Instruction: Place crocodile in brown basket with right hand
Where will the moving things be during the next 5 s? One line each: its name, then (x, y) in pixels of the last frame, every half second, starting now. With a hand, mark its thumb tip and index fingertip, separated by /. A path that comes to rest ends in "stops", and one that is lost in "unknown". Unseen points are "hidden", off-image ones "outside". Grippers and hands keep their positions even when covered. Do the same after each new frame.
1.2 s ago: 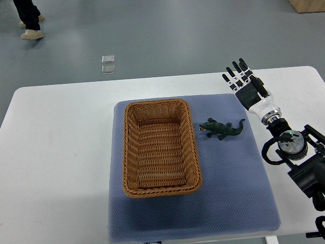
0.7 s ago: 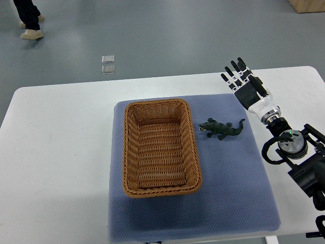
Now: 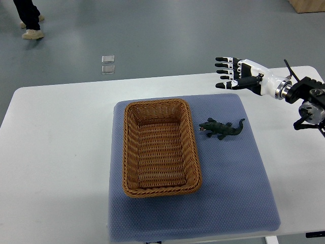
dark green toy crocodile: (222, 129) (222, 129) (222, 129) (222, 129) (222, 129) (222, 130) (223, 130) (225, 129) (232, 113) (226, 93) (191, 95)
black and white robot hand: (217, 85)/(216, 59) (224, 106)/(213, 81) (227, 121)/(209, 97) (223, 125)/(206, 102) (217, 128)/(204, 104) (214, 133)/(202, 110) (216, 137)/(205, 118) (218, 133)/(210, 122) (224, 117)/(217, 107) (219, 98)/(210, 87) (185, 100)/(175, 89)

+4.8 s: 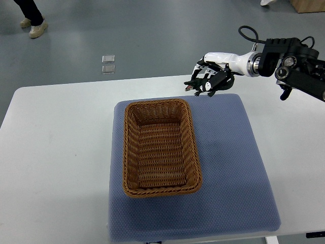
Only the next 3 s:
dark green toy crocodile: (209, 84) (165, 112) (163, 123) (162, 135) (161, 142) stops
black and white robot hand: (202, 89)/(192, 78) (159, 116)/(148, 105) (158, 127)/(145, 110) (157, 138)/(141, 114) (158, 126)/(142, 93) (199, 73)/(192, 45) (244, 60)/(233, 43)

